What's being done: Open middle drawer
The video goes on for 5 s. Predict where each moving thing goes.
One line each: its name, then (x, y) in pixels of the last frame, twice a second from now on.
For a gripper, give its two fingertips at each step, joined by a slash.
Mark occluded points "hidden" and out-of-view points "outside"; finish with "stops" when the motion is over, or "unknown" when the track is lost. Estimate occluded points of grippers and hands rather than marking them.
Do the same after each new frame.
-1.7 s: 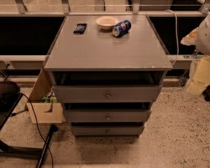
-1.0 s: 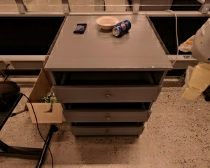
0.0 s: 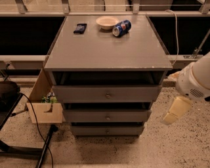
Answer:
robot gripper: (168, 77)/(164, 123) (162, 88)/(158, 131) (155, 99)/(152, 140) (149, 109)/(147, 148) (144, 116)/(142, 154) (139, 120)/(138, 157) (136, 122)/(135, 158) (133, 121)/(132, 156) (132, 120)/(131, 153) (129, 116)/(128, 149) (126, 113)/(126, 144)

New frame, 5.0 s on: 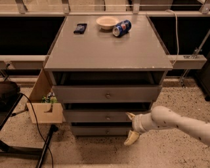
robot gripper: (126, 113)/(126, 144) (125, 111)/(125, 142) (124, 109)/(125, 139) (123, 107)/(124, 136) (122, 104)/(123, 133) (123, 104)/(123, 131) (123, 104)/(123, 130) (124, 105)/(124, 131) (125, 106)/(125, 132) (126, 107)/(126, 134) (127, 108)/(128, 135)

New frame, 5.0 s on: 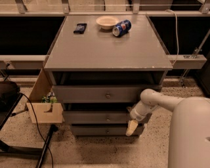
gray drawer with round knob: (107, 113) (107, 114) (107, 116) (107, 118) (107, 119) (107, 119) (107, 120) (107, 121) (107, 121) stops
robot gripper: (127, 108)/(128, 135) (129, 110)/(130, 137) (131, 112)/(132, 140) (133, 115)/(135, 142) (136, 118)/(139, 145) (138, 120)/(142, 147) (139, 121)/(144, 148) (139, 122)/(145, 149) (139, 123)/(145, 150) (139, 127)/(146, 151) (138, 126)/(144, 149)

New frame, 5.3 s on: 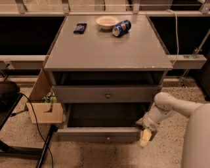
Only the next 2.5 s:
gray drawer with round knob: (107, 123) (107, 123) (107, 123) (107, 124) (107, 125) (107, 127)
robot gripper: (136, 123)/(142, 147) (136, 123)/(142, 148) (136, 125)/(142, 151) (136, 126)/(143, 152) (136, 128)/(144, 154) (140, 133)/(148, 163)

